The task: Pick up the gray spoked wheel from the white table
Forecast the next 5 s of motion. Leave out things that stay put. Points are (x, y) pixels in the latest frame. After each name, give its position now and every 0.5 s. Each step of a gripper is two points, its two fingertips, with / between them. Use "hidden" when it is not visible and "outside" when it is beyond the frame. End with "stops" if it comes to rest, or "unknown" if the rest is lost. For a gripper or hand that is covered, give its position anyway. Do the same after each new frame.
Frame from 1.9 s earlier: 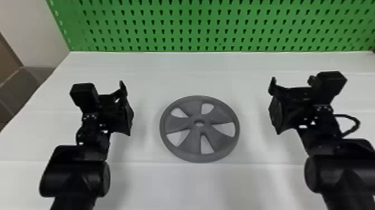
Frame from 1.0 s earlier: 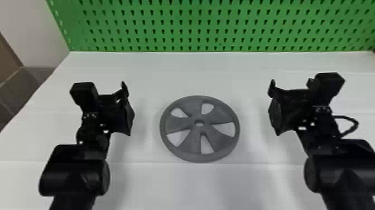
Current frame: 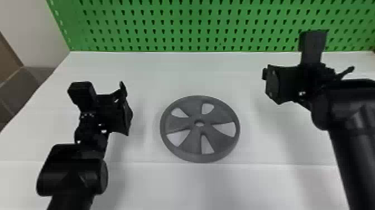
robot's left gripper: (96, 85)/(125, 84) (97, 85)/(125, 84) (99, 85)/(125, 84) (101, 83)/(127, 83) (103, 80)/(129, 81) (105, 78)/(130, 79) stops
robot's right gripper: (266, 72)/(299, 70) (262, 75)/(293, 72) (258, 89)/(287, 87) (263, 96)/(293, 94) (263, 106)/(293, 105) (261, 113)/(289, 113) (262, 115)/(291, 115) (259, 119)/(288, 120) (246, 121)/(274, 122) (234, 116)/(262, 115) (232, 118)/(259, 117)

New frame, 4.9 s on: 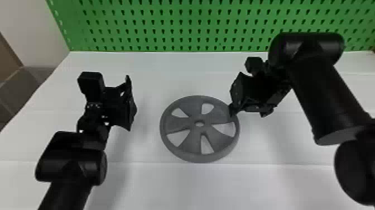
robot's right gripper: (232, 117)/(260, 116) (228, 120)/(256, 120) (228, 121)/(255, 120) (228, 126)/(255, 124) (224, 128)/(250, 127) (227, 131)/(252, 130) (228, 130)/(253, 129) (228, 131)/(252, 129) (232, 131)/(248, 130) (238, 130)/(242, 130) (238, 131)/(241, 130)

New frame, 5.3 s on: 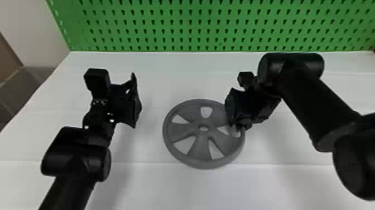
gray spoked wheel: (204, 133) (203, 132) (202, 128) (204, 106) (205, 79) (203, 57) (211, 47) (226, 46) (235, 55) (237, 65) (236, 69)
robot's left gripper: (112, 74)/(136, 76) (112, 74)/(135, 76) (111, 75)/(134, 76) (108, 77)/(132, 78) (103, 77)/(127, 78) (102, 76)/(126, 76) (103, 73)/(127, 73) stops
robot's right gripper: (238, 130)/(241, 130) (238, 130)/(241, 130) (237, 128)/(240, 128) (237, 110)/(240, 110) (242, 80)/(245, 80) (238, 59)/(241, 59) (249, 50)/(252, 50) (269, 49)/(273, 49) (280, 58)/(284, 59) (281, 66)/(284, 66) (279, 72)/(283, 72)

